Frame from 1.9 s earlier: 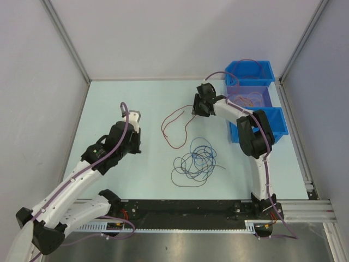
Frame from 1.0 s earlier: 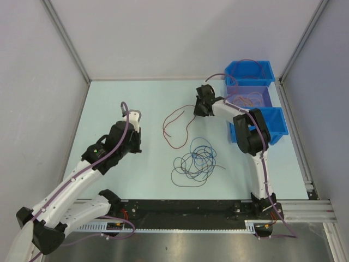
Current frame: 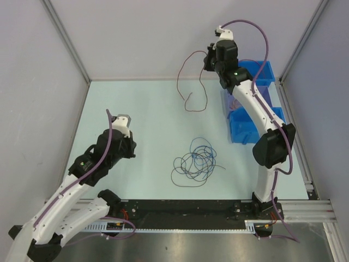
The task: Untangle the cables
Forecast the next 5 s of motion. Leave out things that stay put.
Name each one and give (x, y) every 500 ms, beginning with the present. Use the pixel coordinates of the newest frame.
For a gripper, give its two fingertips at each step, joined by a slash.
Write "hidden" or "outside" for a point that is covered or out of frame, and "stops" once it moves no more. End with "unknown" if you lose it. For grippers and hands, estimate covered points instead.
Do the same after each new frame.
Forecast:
red cable: (193, 82) (209, 58) (217, 46) (221, 37) (233, 39) (246, 40) (257, 41) (261, 43) (260, 48) (266, 52) (267, 53)
robot's right gripper: (206, 60)/(206, 60) (223, 30)/(223, 30) (229, 13)/(229, 13) (243, 0)/(243, 0) (267, 5)/(267, 5) (287, 2)/(287, 2) (287, 6)/(287, 6) (299, 9)/(299, 9) (289, 17)/(289, 17) (304, 21)/(304, 21) (305, 24)/(305, 24)

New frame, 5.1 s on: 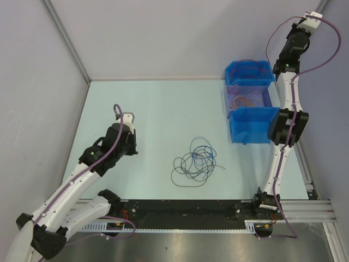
red cable: (267, 53) (271, 57) (270, 57) (254, 60) (252, 62) (250, 67) (249, 68) stops
robot's left gripper: (135, 144)/(135, 144) (136, 144)/(136, 144) (136, 145)/(136, 145) (136, 145)/(136, 145) (135, 144)/(135, 144) (135, 144)/(135, 144) (134, 144)/(134, 144) (134, 143)/(134, 143) (137, 142)/(137, 142) (171, 140)/(171, 140) (176, 141)/(176, 141)
robot's right gripper: (305, 24)/(305, 24) (311, 28)/(311, 28) (304, 29)/(304, 29) (265, 33)/(265, 33) (270, 47)/(270, 47) (264, 64)/(264, 64) (261, 54)/(272, 57) (275, 39)/(286, 45) (265, 76)/(276, 86) (218, 123)/(230, 129) (202, 143)/(210, 144)

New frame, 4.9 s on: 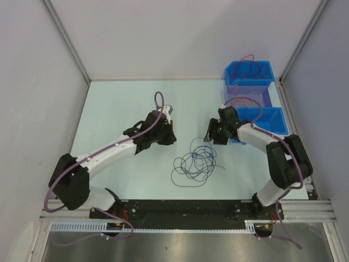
light blue cable: (202, 153) (202, 153) (202, 153) (202, 153) (203, 151) (204, 145) (205, 135) (205, 130) (205, 133) (213, 112) (219, 97)
robot's left gripper: (176, 140)/(176, 140) (180, 140)/(183, 141) (190, 141)/(196, 142) (192, 138)/(200, 141) (198, 138)/(199, 138) (198, 135)/(198, 135) (201, 115)/(201, 115) (198, 111)/(198, 111) (196, 115)/(196, 115) (186, 125)/(202, 132) (194, 129)/(207, 136)
robot's right gripper: (204, 140)/(213, 142) (202, 140)/(211, 142) (214, 134)/(224, 136) (216, 136)/(226, 137) (216, 136)/(225, 137) (215, 135)/(224, 137) (210, 131)/(219, 133) (206, 133)/(214, 134) (210, 132)/(210, 132) (215, 116)/(215, 116) (222, 90)/(222, 90)

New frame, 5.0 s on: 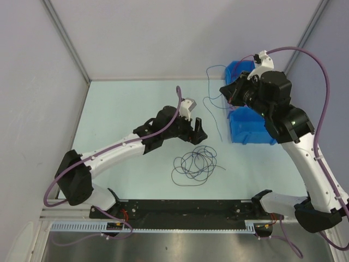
light blue cable: (218, 97) (237, 87) (259, 82) (267, 102) (268, 115) (261, 124) stops
robot's left gripper: (194, 130)/(207, 136) (172, 136)/(188, 144) (148, 132)/(167, 141) (147, 133)/(166, 142) (147, 134)/(165, 143) (147, 134)/(165, 143) (147, 134)/(165, 143) (156, 140)/(173, 149) (181, 149)/(195, 158) (200, 160)/(211, 170) (204, 164)/(212, 171)
robot's right gripper: (222, 89)/(222, 89) (239, 84)/(239, 84) (260, 76)/(260, 76) (270, 96)/(270, 96) (273, 118)/(273, 118) (271, 108)/(282, 119) (260, 104)/(272, 114) (225, 129)/(238, 134) (221, 139)/(233, 145) (235, 135)/(247, 143) (237, 137)/(249, 145)

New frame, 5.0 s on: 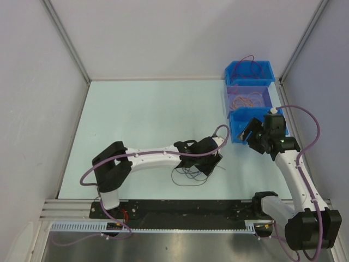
dark blue cable: (198, 163) (198, 163) (199, 161) (195, 130) (192, 135) (193, 156) (194, 156) (196, 152) (199, 143) (200, 135) (226, 140)
robot's left gripper: (204, 164)/(212, 171) (208, 164)/(214, 169) (210, 165)/(210, 165) (215, 120)/(215, 120) (197, 144)/(197, 144) (201, 145)/(201, 145) (202, 144)/(202, 144) (202, 143)/(202, 143) (179, 128)/(179, 128) (167, 123)/(167, 123) (133, 113)/(139, 113)
robot's right gripper: (238, 137)/(249, 145) (237, 137)/(249, 145) (237, 137)/(248, 145) (235, 137)/(247, 145) (224, 134)/(233, 140) (210, 133)/(216, 139) (203, 140)/(206, 143) (203, 142)/(203, 142) (234, 134)/(234, 134) (240, 133)/(240, 133) (250, 116)/(250, 116)

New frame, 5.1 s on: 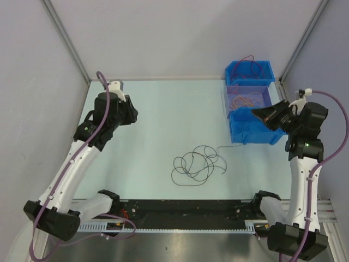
dark blue cable: (234, 142) (238, 116) (245, 88) (277, 59) (290, 64) (281, 90) (263, 110) (260, 120) (258, 124) stops
robot's left gripper: (131, 113)/(137, 112) (133, 121)/(140, 121) (136, 123)/(143, 123) (136, 123)/(143, 123) (136, 123)/(143, 123) (136, 123)/(143, 123) (137, 124)/(144, 123) (137, 124)/(144, 123) (137, 124)/(144, 123) (138, 124)/(144, 124) (147, 129)/(155, 129)
robot's right gripper: (252, 110)/(252, 110) (260, 82)/(260, 82) (275, 46)/(275, 46) (313, 7)/(313, 7) (332, 15)/(332, 15) (308, 48)/(308, 48) (277, 82)/(277, 82) (268, 103)/(268, 103) (267, 118)/(267, 118) (265, 106)/(275, 118) (233, 111)/(246, 118)

